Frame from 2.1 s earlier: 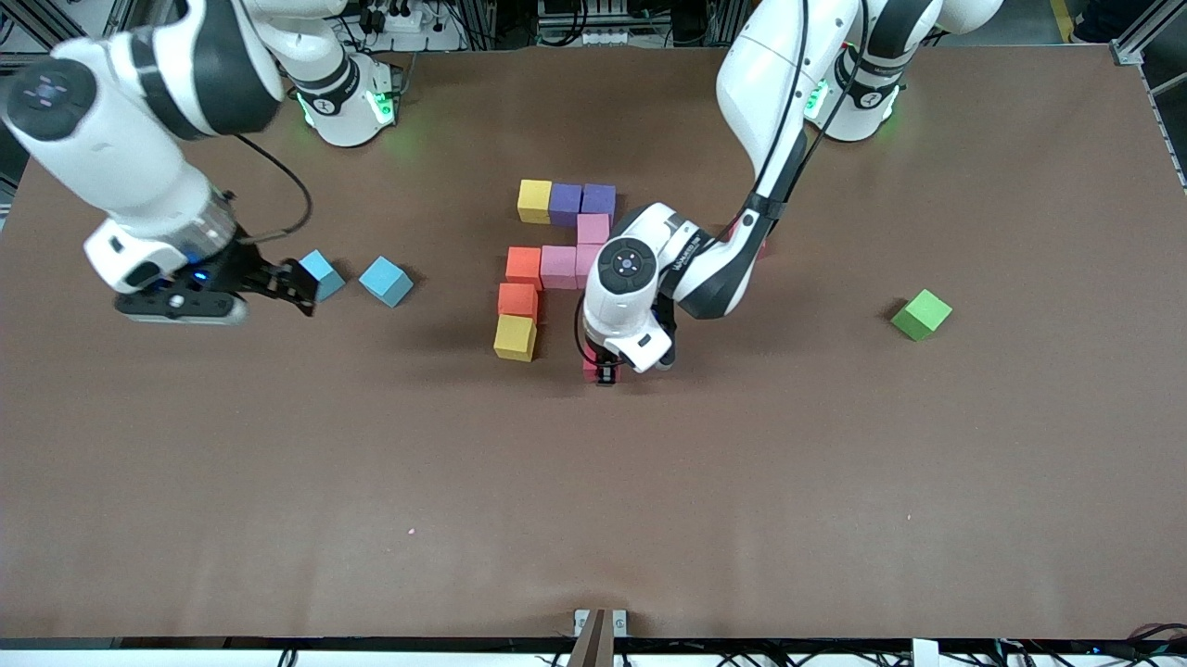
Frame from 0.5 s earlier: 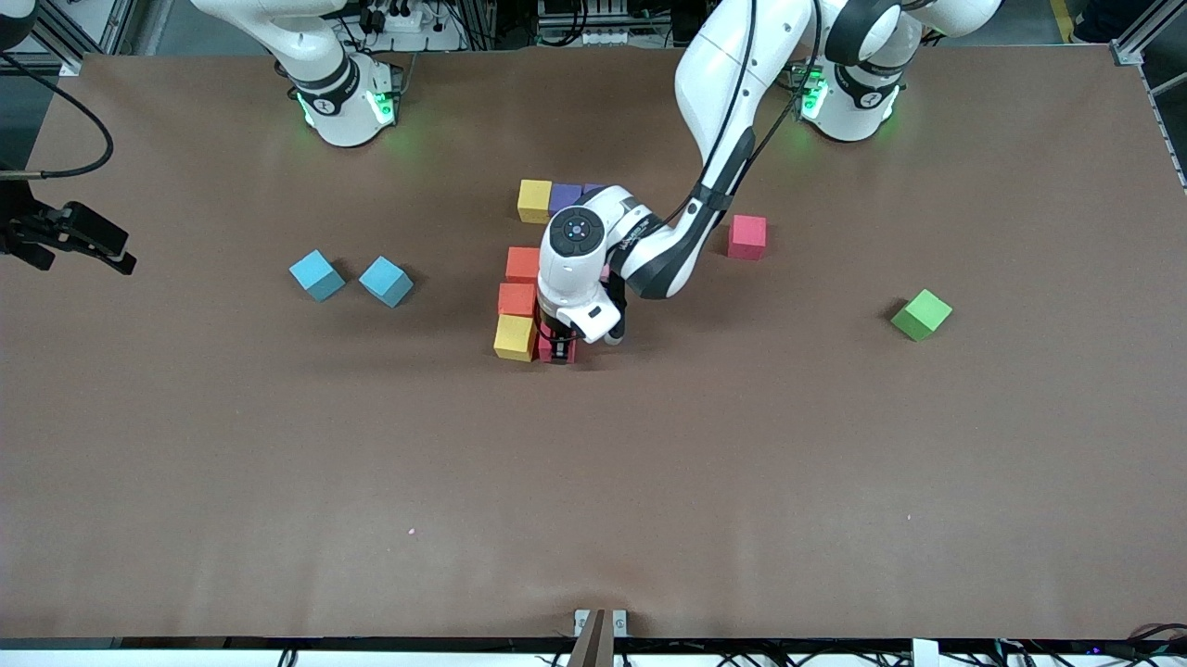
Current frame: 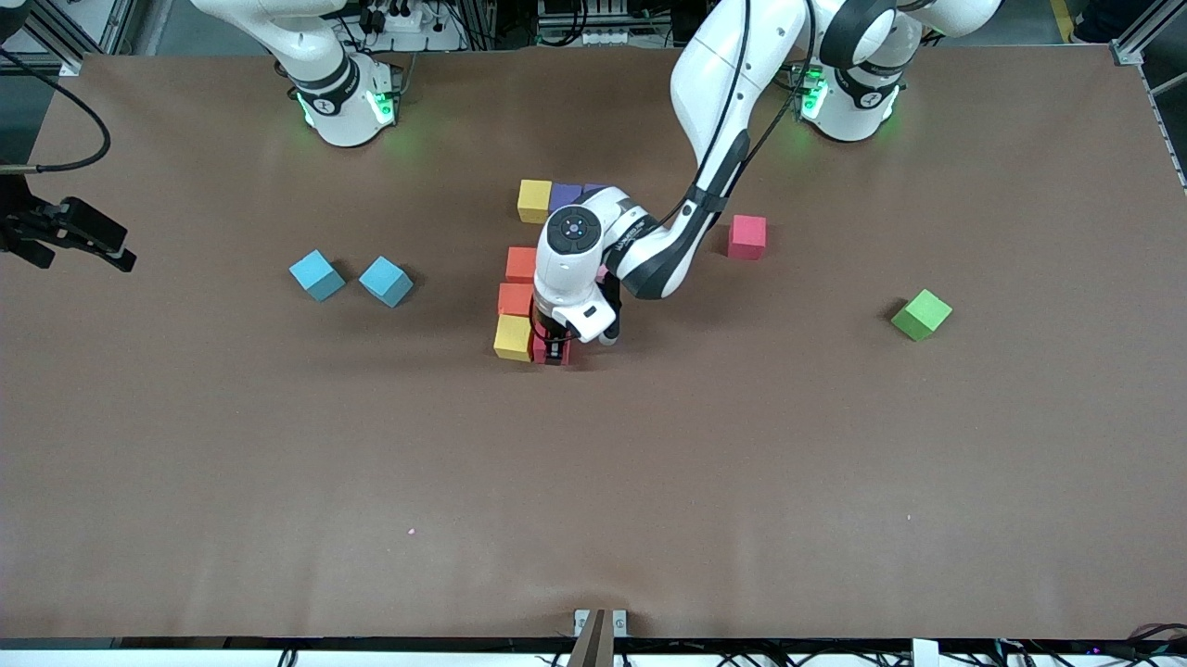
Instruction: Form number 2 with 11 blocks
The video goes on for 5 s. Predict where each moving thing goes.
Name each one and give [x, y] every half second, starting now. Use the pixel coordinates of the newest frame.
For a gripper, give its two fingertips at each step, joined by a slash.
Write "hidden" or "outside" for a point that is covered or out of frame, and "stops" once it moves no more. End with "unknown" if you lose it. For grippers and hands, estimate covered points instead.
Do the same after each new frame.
robot's left gripper: [550, 358]/[551, 331] [548, 359]/[549, 331] [547, 364]/[548, 322] [543, 359]/[545, 315] [563, 362]/[563, 315] [643, 372]/[641, 321] [793, 398]/[774, 347] [879, 378]/[853, 333] [940, 356]/[908, 317] [953, 347]/[917, 312] [949, 336]/[912, 302]
robot's right gripper: [56, 262]/[130, 265] [62, 263]/[137, 265] [59, 263]/[134, 265] [61, 263]/[135, 265] [67, 264]/[140, 266] [74, 265]/[146, 266] [75, 266]/[147, 266] [76, 266]/[148, 266] [81, 269]/[153, 270] [84, 272]/[155, 272] [91, 272]/[162, 272]

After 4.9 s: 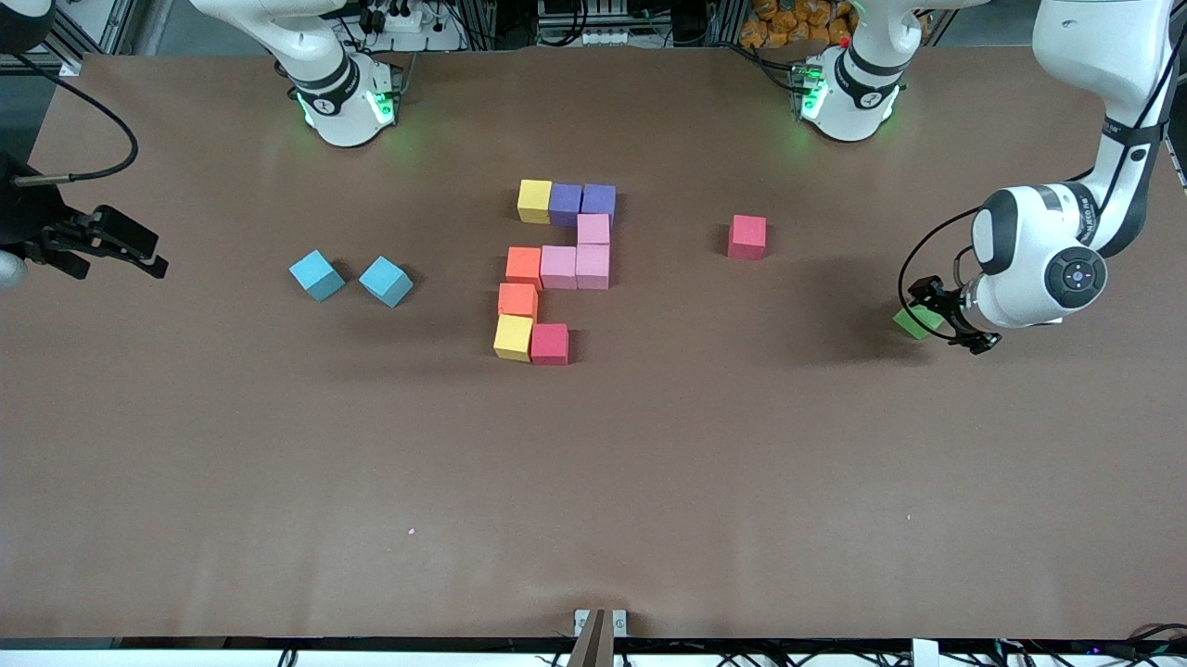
green cube: [920, 315] [920, 315] [920, 315] [920, 315] [922, 318] [895, 327] [807, 336] [726, 335] [666, 330] [628, 331] [606, 336]
robot's left gripper: [952, 340]/[915, 306] [941, 329]/[905, 296] [950, 328]/[913, 298] [949, 328]/[911, 299] [937, 325]/[912, 305] [917, 338]/[895, 317] [822, 348]/[809, 322] [722, 349]/[718, 321] [658, 345]/[659, 318] [635, 342]/[640, 315] [608, 348]/[614, 320]

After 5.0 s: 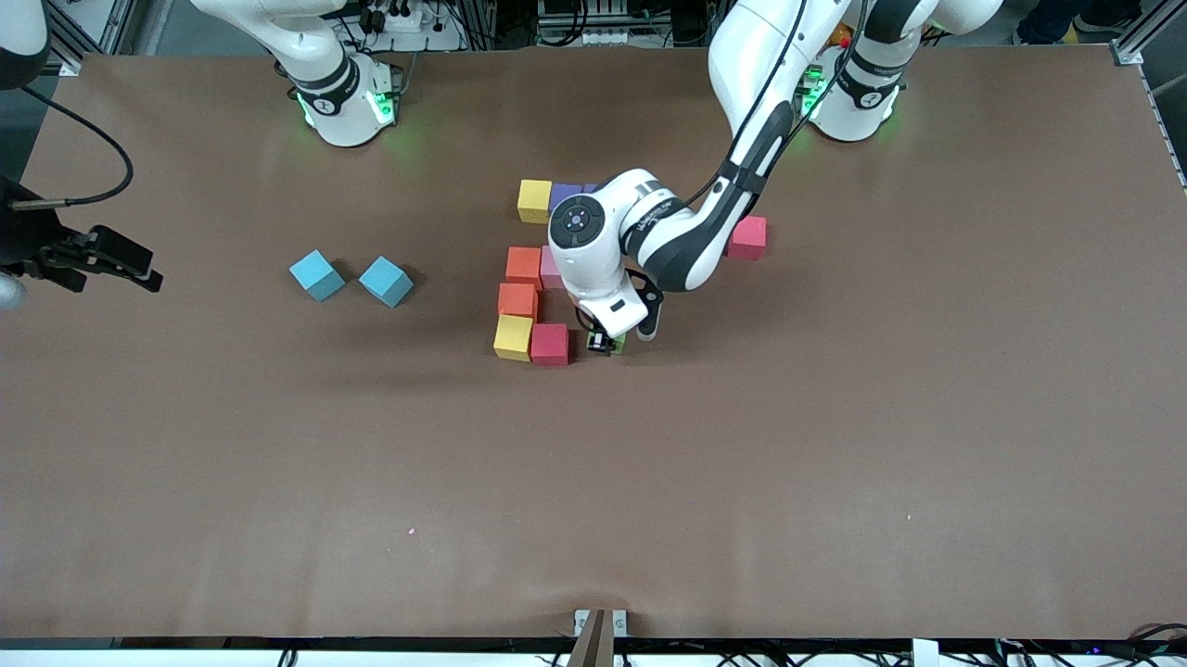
robot's left gripper: [609, 347]/[614, 320] [597, 353]/[601, 327] [595, 358]/[598, 332] [591, 362]/[594, 336] [591, 365]/[595, 332] [589, 370]/[594, 325] [593, 364]/[598, 317] [693, 405]/[697, 348] [820, 425]/[829, 363] [911, 375]/[937, 318] [943, 308]/[993, 270]
robot's right gripper: [88, 285]/[157, 285] [81, 286]/[151, 285] [82, 286]/[153, 285] [83, 285]/[154, 281] [87, 278]/[158, 273] [90, 278]/[160, 272] [62, 277]/[139, 272] [70, 277]/[146, 272] [70, 273]/[147, 263] [62, 274]/[140, 260] [56, 274]/[136, 260]

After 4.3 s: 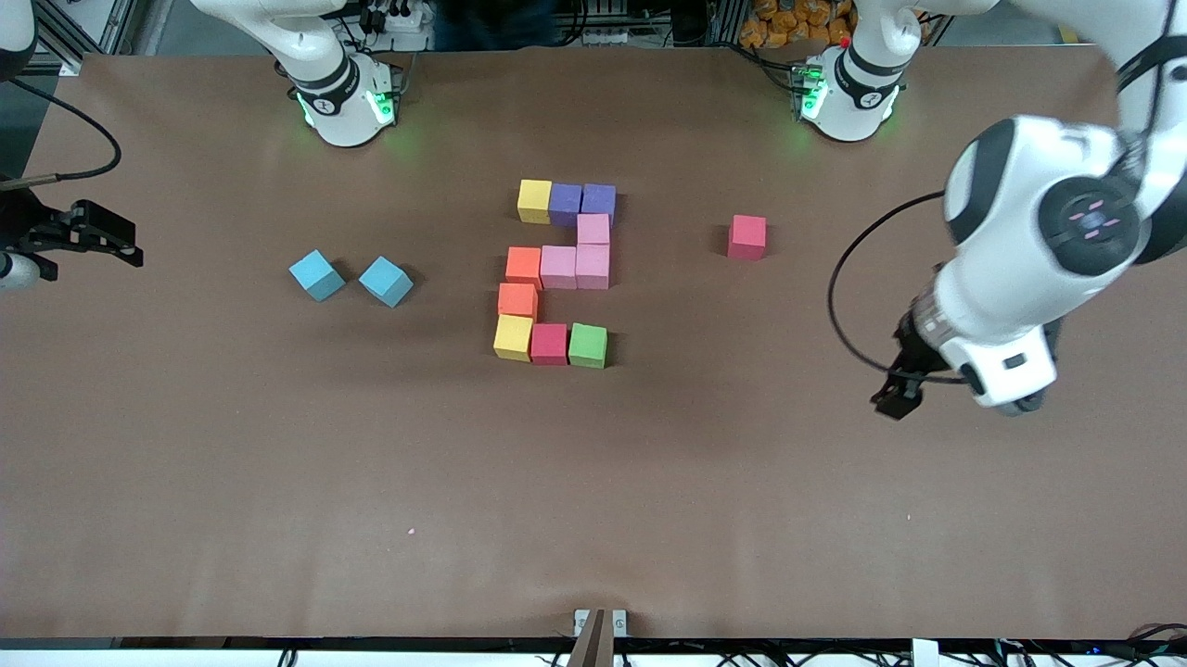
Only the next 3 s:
robot's left gripper: [880, 401]/[899, 341] [940, 327]/[981, 281] [940, 293]/[1003, 265] [948, 252]/[1024, 237] [962, 222]/[1041, 217] [954, 217]/[1035, 222] [946, 215]/[1025, 222]

